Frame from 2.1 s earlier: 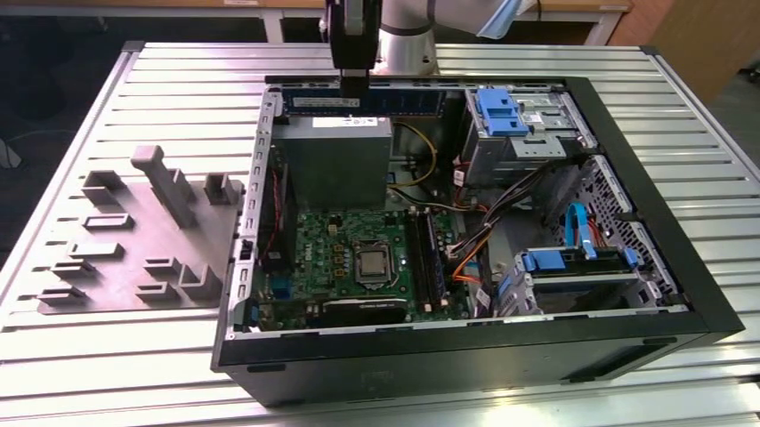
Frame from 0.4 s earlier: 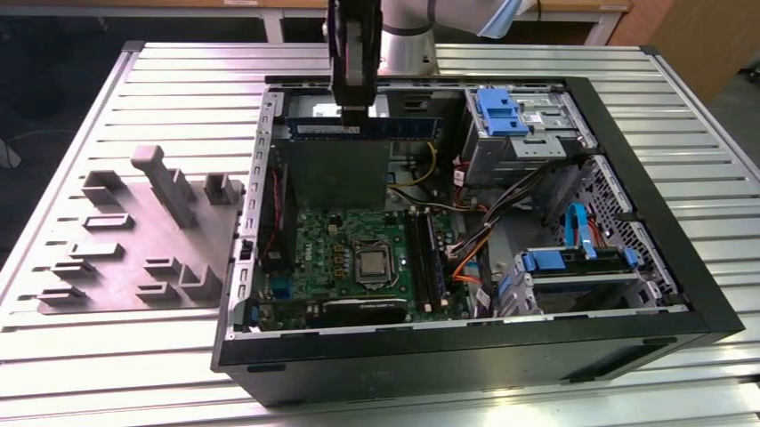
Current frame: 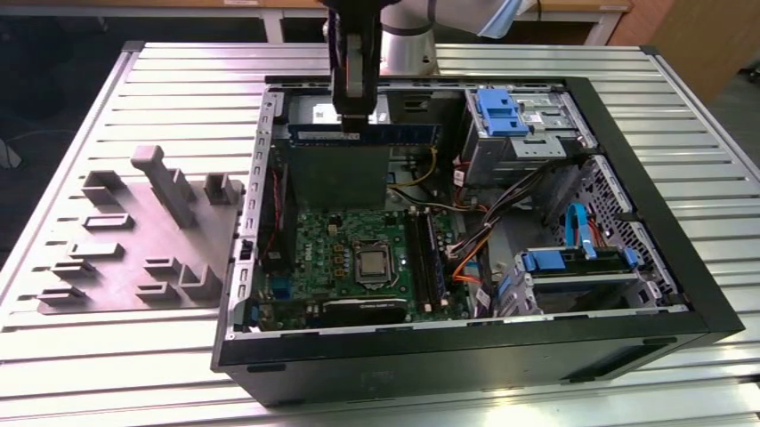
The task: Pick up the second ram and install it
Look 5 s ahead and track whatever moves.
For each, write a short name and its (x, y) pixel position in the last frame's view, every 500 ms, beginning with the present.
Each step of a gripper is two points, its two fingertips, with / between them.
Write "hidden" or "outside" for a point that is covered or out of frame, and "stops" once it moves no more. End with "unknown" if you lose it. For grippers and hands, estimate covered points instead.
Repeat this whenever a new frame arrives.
blue RAM stick: (365, 135) (363, 145) (364, 155) (367, 164) (373, 172) (377, 179) (379, 185) (380, 190) (378, 195) (375, 200) (375, 205)
gripper: (355, 132)/(355, 133) (355, 143)/(355, 144) (357, 153)/(357, 154) (360, 161)/(360, 163) (365, 169)/(365, 170) (370, 176)/(370, 177) (371, 182)/(371, 183) (371, 188)/(371, 189) (370, 194)/(370, 195) (370, 199)/(370, 200) (369, 204)/(369, 205)

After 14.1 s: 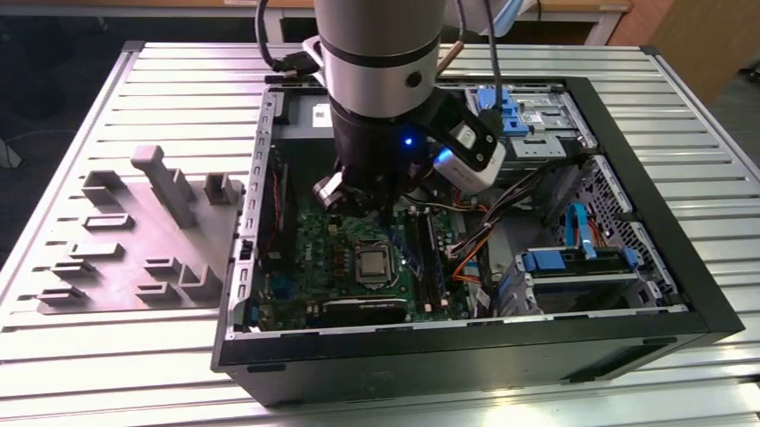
blue RAM stick: (385, 222) (385, 222) (385, 222) (386, 223) (386, 223) (386, 223) (385, 223) (388, 224) (393, 227) (396, 229) (399, 231)
gripper: (382, 221)/(381, 221) (383, 222)/(382, 222) (384, 223)/(383, 223) (385, 224)/(384, 224) (386, 225)/(384, 226) (386, 227)/(385, 227) (386, 228)/(385, 228) (387, 228)/(386, 228) (392, 229)/(391, 229) (395, 232)/(394, 232) (400, 235)/(399, 235)

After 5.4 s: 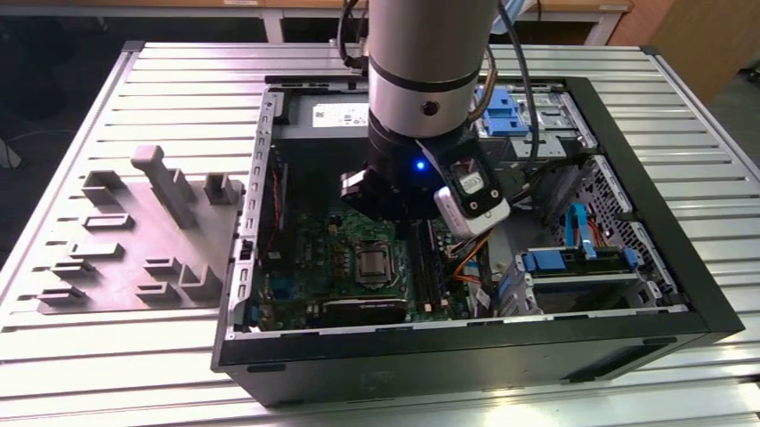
blue RAM stick: (401, 232) (403, 232) (405, 232) (406, 231) (407, 231) (410, 231) (412, 233) (415, 234) (417, 236) (420, 238) (422, 240)
gripper: (401, 236)/(400, 236) (404, 235)/(403, 235) (405, 234)/(404, 234) (405, 233)/(404, 233) (406, 231)/(404, 231) (408, 232)/(407, 232) (410, 230)/(409, 230) (416, 230)/(415, 230) (418, 232)/(416, 232) stops

